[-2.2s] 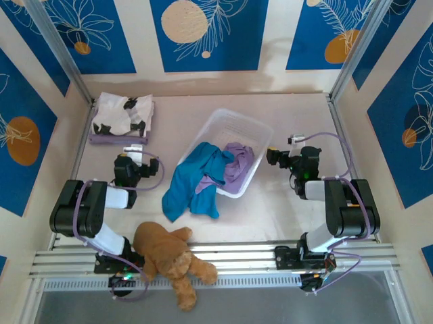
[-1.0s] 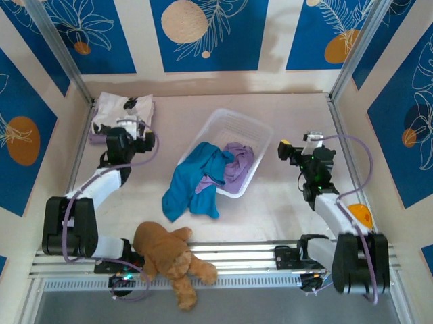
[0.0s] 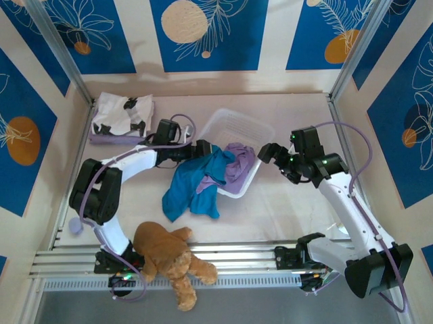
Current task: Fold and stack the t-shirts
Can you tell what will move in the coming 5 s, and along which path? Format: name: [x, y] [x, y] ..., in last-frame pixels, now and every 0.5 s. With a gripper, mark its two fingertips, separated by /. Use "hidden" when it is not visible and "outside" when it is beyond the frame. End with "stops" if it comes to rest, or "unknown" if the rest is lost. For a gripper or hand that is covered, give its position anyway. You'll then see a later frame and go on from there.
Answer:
white plastic basket: [227, 153] [243, 157] [257, 158] [263, 152] [269, 147] [275, 142] [282, 138] [304, 121] [316, 115] stops
teal t-shirt: [196, 182] [213, 187] [231, 191] [254, 191] [270, 189] [275, 184] [280, 179] [296, 158] [305, 149] stops
crumpled purple t-shirt: [231, 167] [246, 171] [260, 173] [269, 166] [276, 159] [282, 155] [288, 150] [308, 134] [319, 127] stops
robot's left gripper: [196, 157]/[211, 152] [220, 163]/[236, 158] [220, 162]/[236, 157] [224, 163]/[240, 156] [239, 170]/[256, 164] [221, 163]/[238, 157] [205, 170]/[222, 164] stops
robot's right gripper: [262, 156]/[282, 170] [275, 161]/[294, 178] [279, 160]/[297, 175] [272, 128]/[288, 142] [280, 116]/[300, 128] [259, 154]/[282, 161] [267, 157]/[288, 166] [296, 129]/[315, 140] [310, 123]/[330, 132] [313, 114]/[336, 122] [310, 124]/[324, 127]

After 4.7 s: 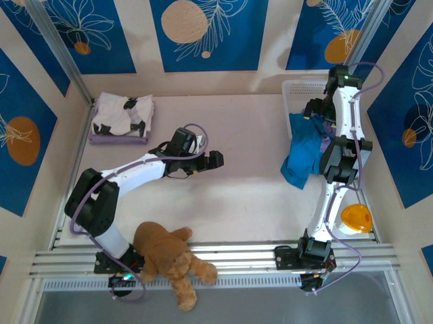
teal t-shirt: [306, 148] [306, 148] [306, 148] [309, 146] [319, 126] [281, 136] [249, 152] [228, 176] stops
robot's left gripper: [204, 168]/[222, 163] [201, 172]/[219, 167] [201, 172]/[219, 166] [197, 170]/[215, 164] [186, 163]/[203, 155] [168, 161]/[185, 152] [145, 162]/[161, 150] [144, 168]/[160, 156] [148, 172]/[164, 161] [151, 172]/[167, 161] [151, 172]/[168, 162]
robot's right gripper: [309, 118]/[331, 124] [310, 126]/[322, 128] [313, 129]/[316, 129] [318, 117]/[318, 117] [332, 74]/[332, 74] [326, 35]/[327, 35] [215, 102]/[225, 101] [193, 139]/[208, 139] [224, 166]/[237, 167] [228, 167]/[237, 168] [228, 167]/[237, 167]

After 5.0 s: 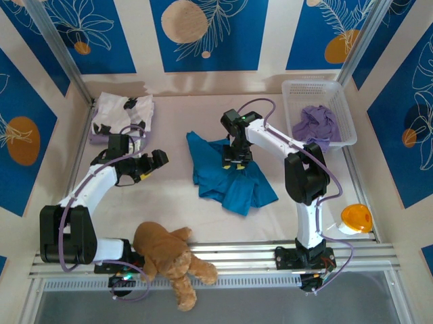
teal t-shirt: [228, 173] [228, 173] [228, 173] [228, 173] [226, 175] [220, 177] [219, 178] [219, 178] [220, 167] [222, 135] [218, 166]
robot's left gripper: [151, 172]/[168, 162] [152, 173]/[168, 162] [152, 173]/[169, 162] [152, 173]/[169, 162] [146, 164]/[164, 154] [143, 166]/[159, 155] [167, 166]/[183, 161] [171, 163]/[185, 162] [185, 154]/[185, 154] [147, 87]/[147, 87] [156, 148]/[157, 148]
robot's right gripper: [228, 167]/[237, 167] [229, 167]/[234, 167] [229, 167]/[238, 167] [231, 168]/[234, 168] [201, 176]/[201, 176] [169, 190]/[179, 189] [231, 188]/[242, 190] [245, 190]/[255, 192] [251, 180]/[251, 180] [274, 100]/[274, 100] [278, 176]/[278, 176]

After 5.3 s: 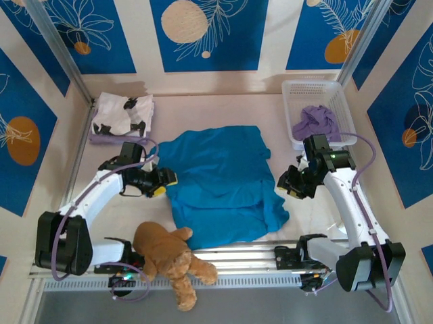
teal t-shirt: [216, 185] [214, 185] [214, 185] [214, 185] [228, 166] [226, 166] [222, 171] stops
robot's left gripper: [166, 189]/[176, 182] [172, 156]/[184, 150] [175, 148]/[188, 143] [172, 150]/[185, 144] [152, 140]/[164, 132] [122, 157]/[133, 146] [153, 172]/[166, 167] [175, 190]/[189, 190] [182, 188]/[194, 191] [180, 187]/[191, 189] [180, 184]/[191, 186]
robot's right gripper: [281, 187]/[288, 192] [271, 175]/[281, 179] [256, 134]/[265, 136] [256, 136]/[256, 136] [258, 95]/[258, 95] [170, 161]/[180, 158] [223, 172]/[234, 173] [264, 177]/[275, 182] [267, 179]/[277, 184] stops

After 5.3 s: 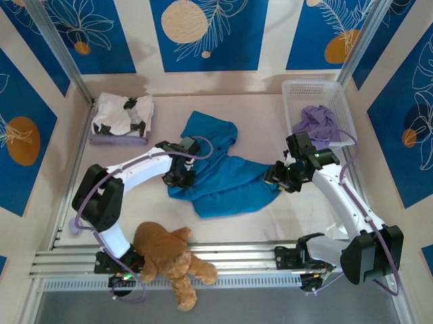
teal t-shirt: [223, 171] [218, 169] [201, 165] [191, 167] [191, 167] [191, 165] [193, 146] [200, 116] [204, 148] [204, 162] [203, 162]
robot's left gripper: [184, 186]/[186, 187] [159, 151]/[159, 151] [115, 134]/[115, 134] [120, 148]/[121, 148] [121, 148]/[121, 148] [123, 151]/[123, 151] [114, 106]/[114, 106] [98, 44]/[98, 44] [130, 140]/[130, 140] [137, 152]/[137, 152] [138, 153]/[139, 153]
robot's right gripper: [268, 181]/[278, 186] [265, 185]/[276, 189] [262, 184]/[273, 188] [249, 165]/[258, 168] [244, 159]/[250, 161] [244, 158]/[245, 158] [255, 113]/[256, 113] [280, 65]/[281, 65] [266, 181]/[266, 181] [262, 179]/[268, 181] [261, 187]/[270, 192]

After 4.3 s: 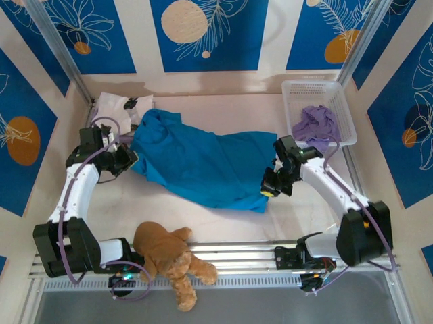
teal t-shirt: [204, 161] [203, 162] [203, 162] [203, 156] [203, 150] [203, 150] [204, 160] [204, 168] [204, 168] [204, 167] [203, 160]
robot's left gripper: [137, 159]/[137, 159] [138, 150]/[138, 150] [138, 153]/[138, 153] [138, 155]/[139, 155] [134, 139]/[134, 138] [126, 145]/[126, 145] [130, 176]/[130, 176] [130, 177]/[131, 177] [131, 177]/[131, 177] [131, 177]/[131, 177] [126, 154]/[126, 154]
robot's right gripper: [264, 192]/[264, 193] [260, 176]/[268, 180] [261, 194]/[270, 198] [260, 192]/[264, 194] [268, 166]/[268, 166] [272, 195]/[273, 195] [265, 217]/[273, 223] [261, 219]/[270, 225] [261, 220]/[268, 225] [262, 221]/[264, 223] [266, 187]/[267, 187]

